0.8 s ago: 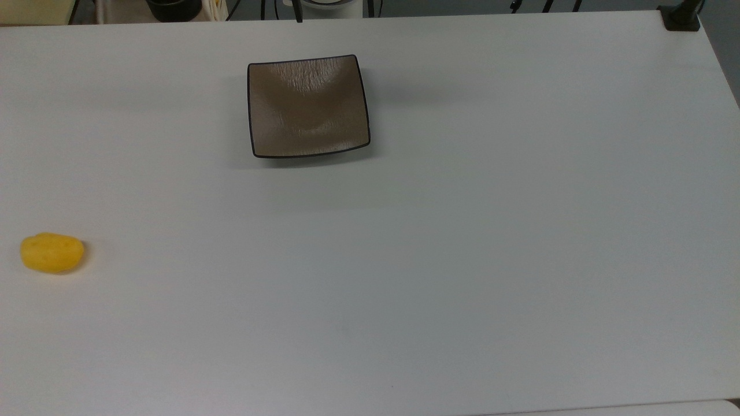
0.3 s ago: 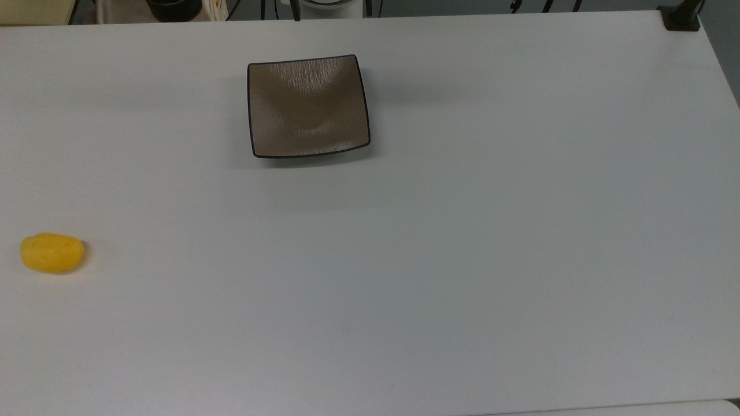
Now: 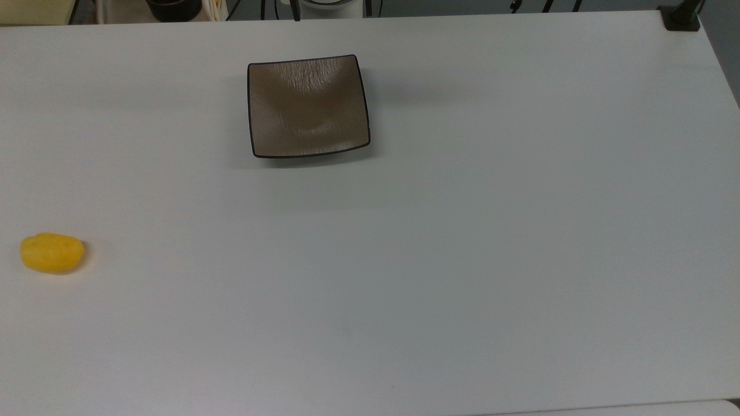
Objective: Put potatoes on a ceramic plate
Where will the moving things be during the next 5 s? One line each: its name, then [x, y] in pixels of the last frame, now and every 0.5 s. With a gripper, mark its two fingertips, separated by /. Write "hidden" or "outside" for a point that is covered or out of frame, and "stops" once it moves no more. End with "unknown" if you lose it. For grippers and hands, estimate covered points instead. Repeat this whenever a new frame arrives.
gripper: [300, 17]/[365, 13] [290, 19]/[355, 17] [249, 16]/[310, 28] [180, 41]/[228, 66] [98, 82]/[127, 119] [34, 127]/[52, 168] [2, 169]/[10, 213] [15, 198]/[23, 241] [29, 217]/[34, 259] [39, 232]/[44, 271] [41, 241]/[49, 272]

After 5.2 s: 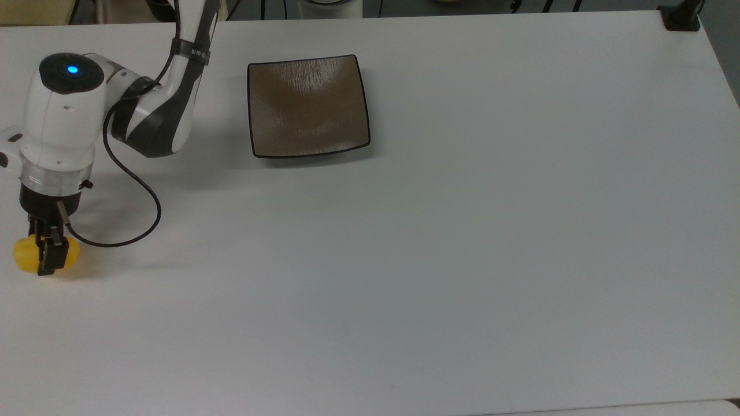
yellow potato: [46, 253] [45, 223] [153, 133] [260, 84] [312, 73] [315, 93] [313, 104] [308, 105] stops
gripper: [36, 240]/[44, 272] [32, 208]/[46, 242] [134, 124]/[167, 150] [258, 64]/[305, 70] [292, 72]/[334, 66] [297, 102]/[335, 96] [297, 111]/[334, 106] [285, 110]/[334, 104] [256, 47]/[317, 42] [259, 1]/outside [269, 27]/[335, 21]

